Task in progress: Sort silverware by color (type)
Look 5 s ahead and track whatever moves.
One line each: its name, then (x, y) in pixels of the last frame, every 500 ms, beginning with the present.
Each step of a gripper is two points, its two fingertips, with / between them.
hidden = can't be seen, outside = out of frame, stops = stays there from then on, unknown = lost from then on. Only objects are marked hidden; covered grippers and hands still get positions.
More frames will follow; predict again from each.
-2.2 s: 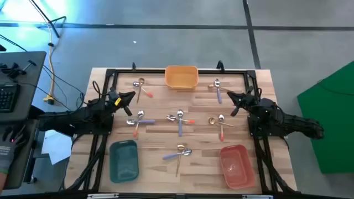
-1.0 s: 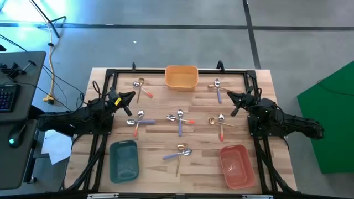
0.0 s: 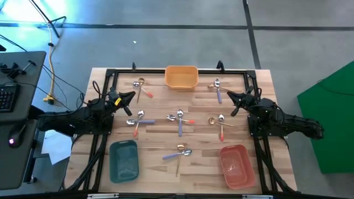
robot's right gripper: (227, 92)/(227, 92) (228, 92)/(228, 92) (230, 89)/(230, 89) (233, 87)/(233, 87) (225, 85)/(225, 85) (224, 85)/(227, 81) (224, 91)/(226, 87) (224, 90)/(226, 85) (218, 85)/(220, 81) (213, 86)/(214, 81) (211, 89)/(211, 82)

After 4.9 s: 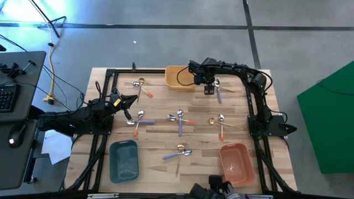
gold spoon: (220, 88) (220, 88) (221, 87) (219, 88) (217, 88) (215, 100) (217, 123) hidden hidden hidden hidden
robot's right gripper: (211, 88)/(211, 81) (211, 89)/(211, 81) (211, 85)/(211, 82) (211, 82)/(211, 82) (211, 81)/(211, 81) (217, 90)/(217, 90) (226, 123)/(226, 123) (237, 150)/(237, 150) (239, 161)/(239, 161) (236, 157)/(236, 157) (238, 156)/(238, 156)

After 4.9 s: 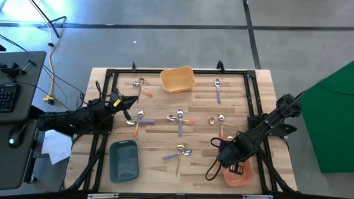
robot's left gripper: (138, 97)/(138, 97) (138, 97)/(138, 97) (138, 97)/(138, 97) (138, 97)/(138, 97) (138, 97)/(138, 97) (137, 96)/(138, 97) (138, 98)/(139, 99) (138, 98)/(138, 98) (139, 99)/(139, 99) (143, 105)/(143, 105) (149, 103)/(149, 103)
robot's right gripper: (238, 157)/(238, 157) (236, 157)/(236, 156) (230, 151)/(234, 149) (227, 148)/(230, 146) (231, 151)/(231, 151) (231, 157)/(231, 157) (229, 159)/(230, 159) (232, 158)/(233, 154) (209, 136)/(209, 136) (184, 112)/(184, 112) (191, 115)/(191, 115)

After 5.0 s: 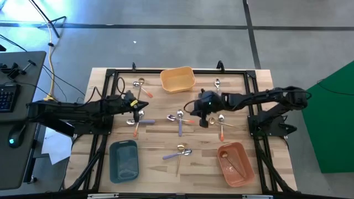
pink-handled spoon: (180, 119) (180, 119) (180, 120) (178, 118) (178, 98) (178, 77) (180, 79) stops
robot's right gripper: (191, 115)/(191, 115) (191, 122)/(192, 116) (190, 122)/(190, 120) (187, 119)/(188, 118) (184, 85)/(184, 84) (186, 79)/(186, 78) (189, 82)/(189, 81) (189, 78)/(191, 74) (183, 89)/(183, 88) (180, 90)/(180, 90) (182, 82)/(182, 82)

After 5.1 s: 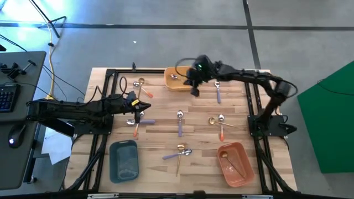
purple-handled spoon: (140, 122) (140, 122) (140, 122) (140, 122) (140, 121) (142, 120) (143, 118) (137, 137) (131, 159) (126, 164) (120, 162)
robot's left gripper: (151, 105)/(151, 105) (152, 114)/(152, 115) (150, 121)/(151, 126) (147, 121)/(148, 125) (148, 115)/(150, 119) (149, 117)/(150, 122) (153, 118)/(153, 120) (152, 126)/(153, 127) (134, 145)/(136, 145) (132, 152)/(133, 153) (124, 148)/(126, 148)
robot's right gripper: (184, 84)/(184, 84) (196, 91)/(196, 91) (202, 90)/(202, 90) stops

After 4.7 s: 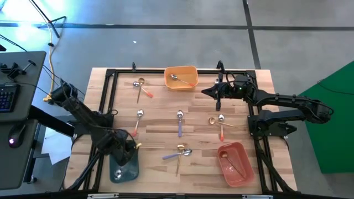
robot's left gripper: (126, 150)/(127, 150) (123, 147)/(125, 148) (126, 148)/(130, 151) (142, 143)/(143, 145) (162, 129)/(162, 129) (151, 98)/(151, 99) (149, 93)/(148, 97) (147, 90)/(146, 94) (146, 91)/(146, 92) (151, 85)/(151, 85) (173, 71)/(173, 71)
robot's right gripper: (202, 91)/(202, 91) (202, 91)/(202, 91) (202, 91)/(202, 91) (207, 88)/(207, 88) (205, 96)/(205, 96) (205, 101)/(205, 101) (205, 100)/(205, 100) (206, 94)/(206, 94) stops

